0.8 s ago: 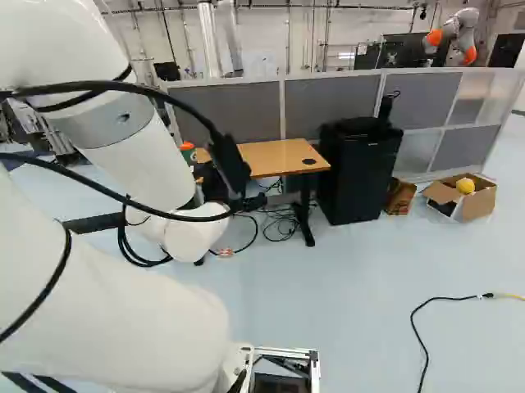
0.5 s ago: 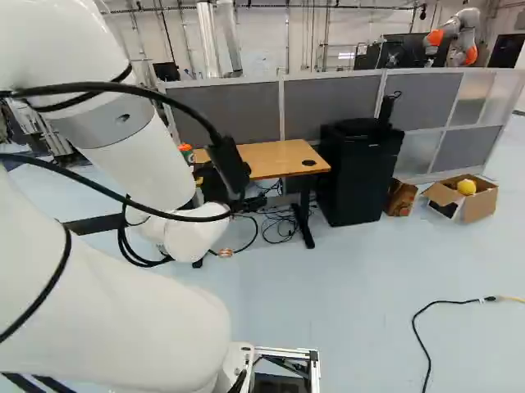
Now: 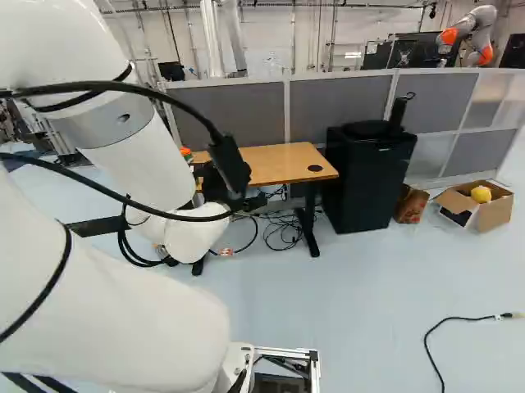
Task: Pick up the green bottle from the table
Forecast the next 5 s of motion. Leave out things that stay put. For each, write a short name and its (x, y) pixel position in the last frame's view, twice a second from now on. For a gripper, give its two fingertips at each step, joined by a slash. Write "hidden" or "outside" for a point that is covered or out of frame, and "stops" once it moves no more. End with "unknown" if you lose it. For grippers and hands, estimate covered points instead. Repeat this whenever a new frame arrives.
green bottle with orange cap: (187, 165) hidden hidden hidden hidden (268, 182) stops
black robot gripper: (265, 200)/(245, 170) (265, 200)/(245, 170) (266, 200)/(245, 170) (266, 200)/(245, 170) (265, 200)/(245, 170) (265, 199)/(246, 169) (266, 197)/(247, 167) (274, 201)/(259, 170) (279, 199)/(264, 170) (284, 197)/(268, 170) (286, 195)/(271, 171)

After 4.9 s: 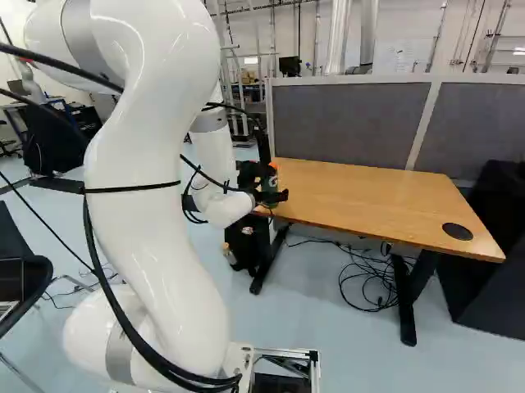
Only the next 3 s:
green bottle with orange cap: (269, 183) (270, 185) (263, 184) (254, 183) (243, 183) (241, 183) (240, 187)
black robot gripper: (287, 195)/(272, 170) (281, 194)/(269, 176) (274, 192)/(263, 176) (266, 191)/(253, 174) (260, 195)/(244, 176) stops

